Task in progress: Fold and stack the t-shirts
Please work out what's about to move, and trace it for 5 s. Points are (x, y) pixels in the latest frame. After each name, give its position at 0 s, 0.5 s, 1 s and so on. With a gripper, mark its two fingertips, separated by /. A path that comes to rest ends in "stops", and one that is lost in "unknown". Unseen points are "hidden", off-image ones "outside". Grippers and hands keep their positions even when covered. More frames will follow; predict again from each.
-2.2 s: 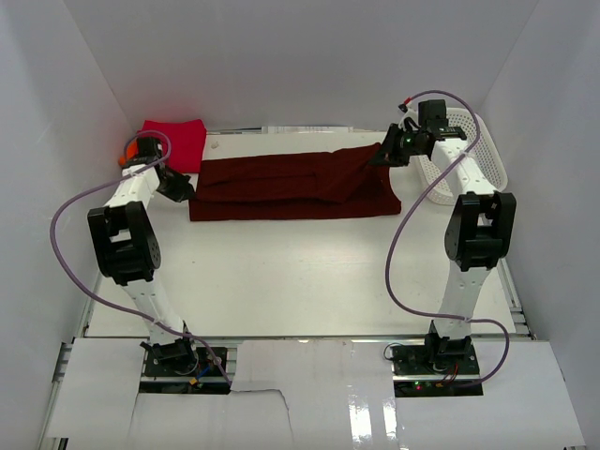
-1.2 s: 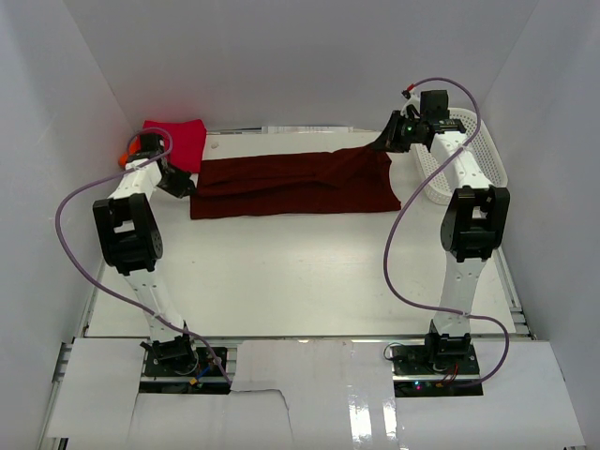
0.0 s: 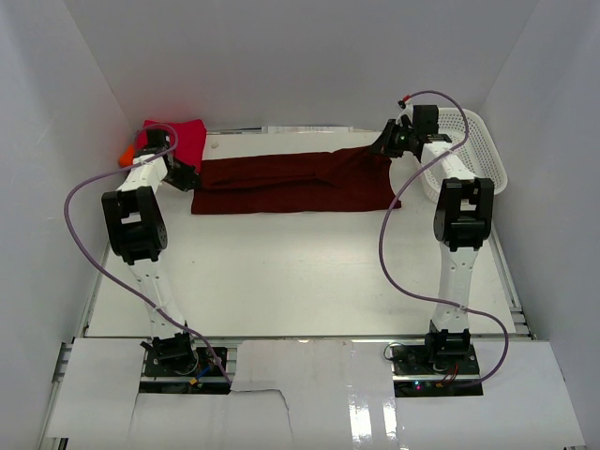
dark maroon t-shirt: (297, 182) (297, 182) (297, 182) (297, 182) (297, 182) (298, 186) (299, 192) (303, 216) (310, 230) (316, 233) (317, 233)
robot's left gripper: (200, 185)/(200, 185) (199, 180)/(199, 180) (179, 186)/(190, 168) (193, 155)/(200, 149) (231, 183)/(231, 183) (235, 190)/(235, 190) (233, 212)/(233, 212) (234, 233)/(234, 233) (233, 252)/(233, 252) (279, 226)/(279, 226) (321, 248)/(321, 248)
robot's right gripper: (369, 150)/(369, 150) (367, 147)/(368, 148) (364, 147)/(372, 149) (363, 162)/(369, 164) (360, 181)/(360, 181) (363, 195)/(363, 195) (366, 202)/(366, 202) (374, 230)/(374, 230) (383, 252)/(383, 252) (365, 239)/(378, 238) (350, 243)/(363, 240)

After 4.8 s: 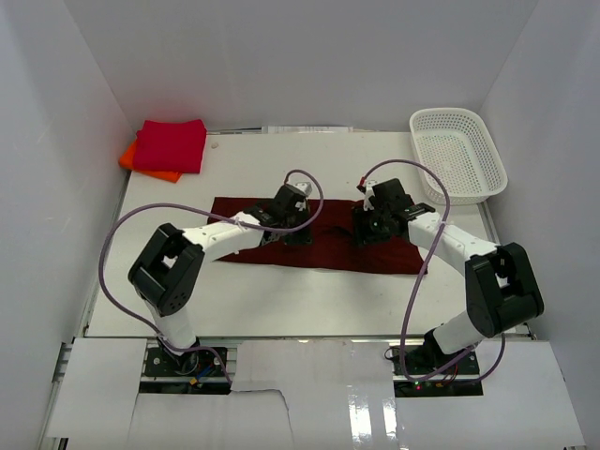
dark maroon t-shirt: (317, 233) (317, 233) (317, 233) (317, 233) (317, 233) (318, 234) (317, 236) (317, 236) (317, 236) (309, 233) (300, 228)
robot's left gripper: (311, 240)/(311, 240) (326, 251)/(326, 251) (322, 260)/(322, 260) (324, 261)/(324, 261) (324, 262)/(324, 262) (325, 263)/(325, 263) (324, 244)/(324, 244) (242, 203)/(242, 203) (245, 214)/(245, 214) (236, 215)/(236, 215) (226, 234)/(226, 234)
robot's right gripper: (353, 242)/(365, 240) (351, 240)/(364, 237) (355, 237)/(364, 234) (357, 227)/(358, 227) (340, 203)/(345, 201) (340, 195)/(351, 192) (352, 211)/(368, 209) (370, 249)/(388, 249) (376, 265)/(394, 267) (374, 258)/(390, 261) (365, 222)/(381, 225)

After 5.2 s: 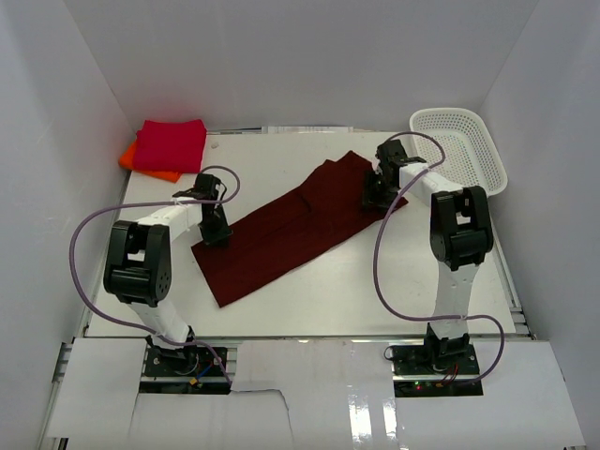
dark maroon t-shirt: (297, 227) (298, 228) (299, 229) (301, 232) (303, 235) stops
robot's left gripper: (226, 245)/(226, 245) (229, 251)/(229, 251) (238, 260)/(238, 260) (246, 269)/(246, 269) (255, 278)/(255, 278) (260, 285)/(260, 285) (268, 294)/(268, 294) (283, 296)/(283, 296) (303, 300)/(303, 300) (296, 283)/(296, 283) (261, 294)/(265, 293)
robot's right gripper: (363, 209)/(378, 211) (360, 196)/(370, 198) (365, 176)/(365, 176) (367, 183)/(367, 183) (373, 178)/(373, 178) (372, 189)/(372, 189) (359, 179)/(359, 179) (338, 164)/(338, 164) (332, 161)/(332, 161) (334, 153)/(340, 157) (345, 216)/(355, 217)

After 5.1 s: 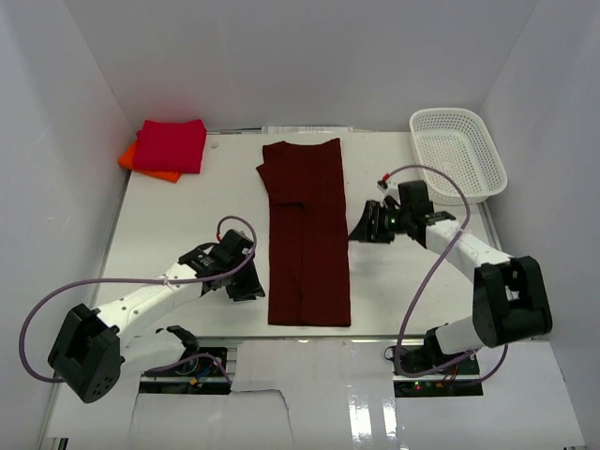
dark maroon t-shirt: (307, 233) (307, 233) (307, 233) (307, 233) (307, 233) (307, 233) (307, 233) (304, 229) (304, 223) (302, 214) (301, 206)
robot's left gripper: (256, 297)/(264, 294) (260, 310)/(275, 304) (263, 319)/(277, 311) (265, 318)/(279, 310) (265, 318)/(279, 310) (273, 317)/(279, 313) (274, 318)/(274, 318) (270, 312)/(270, 312) (272, 290)/(272, 290) (267, 269)/(267, 269) (271, 233)/(271, 233)
robot's right gripper: (349, 237)/(359, 239) (355, 301)/(370, 304) (348, 321)/(360, 326) (342, 320)/(350, 324) (345, 318)/(345, 318) (346, 318)/(346, 318) (346, 316)/(346, 316) (344, 306)/(344, 306) (340, 297)/(340, 297) (337, 272)/(337, 272) (333, 245)/(333, 245)

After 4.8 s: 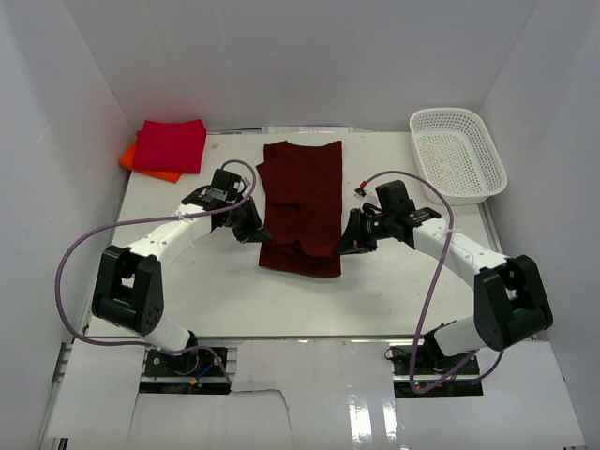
dark maroon t-shirt: (301, 208) (301, 203) (301, 202) (301, 199) stops
robot's left gripper: (271, 239)/(271, 239) (267, 222)/(267, 222) (269, 210)/(269, 210) (271, 201)/(271, 201) (271, 196)/(271, 196) (271, 189)/(271, 189) (272, 189)/(272, 189) (273, 194)/(273, 194) (274, 192)/(274, 192) (276, 194)/(276, 194) (269, 183)/(281, 172)
robot's right gripper: (334, 251)/(334, 251) (333, 230)/(333, 230) (333, 217)/(333, 217) (337, 210)/(337, 210) (337, 199)/(337, 199) (338, 193)/(338, 193) (337, 195)/(337, 195) (336, 193)/(336, 193) (337, 194)/(337, 194) (336, 189)/(341, 192) (336, 185)/(343, 189)

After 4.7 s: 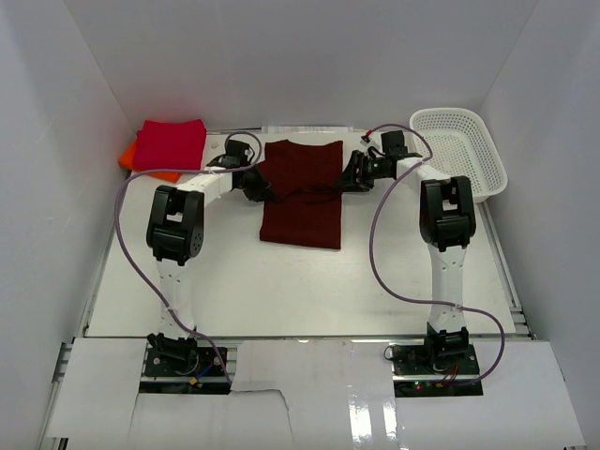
dark maroon t-shirt: (301, 195) (301, 195) (301, 195) (301, 195) (301, 195) (298, 194) (294, 193) (293, 197) (295, 204) (297, 216) (300, 228)
robot's left gripper: (275, 197)/(276, 196) (266, 174)/(281, 159) (261, 196)/(273, 187) (282, 220)/(282, 220) (294, 235)/(294, 235) (295, 240)/(295, 240) (295, 240)/(295, 240) (296, 244)/(296, 244) (297, 259)/(297, 259) (299, 280)/(299, 280) (301, 276)/(301, 276)
robot's right gripper: (335, 185)/(342, 189) (336, 184)/(343, 188) (324, 192)/(327, 195) (302, 214)/(302, 214) (297, 220)/(297, 220) (295, 216)/(295, 216) (293, 199)/(293, 199) (296, 167)/(297, 167) (318, 166)/(325, 167) (340, 247)/(351, 250) (340, 270)/(351, 273)

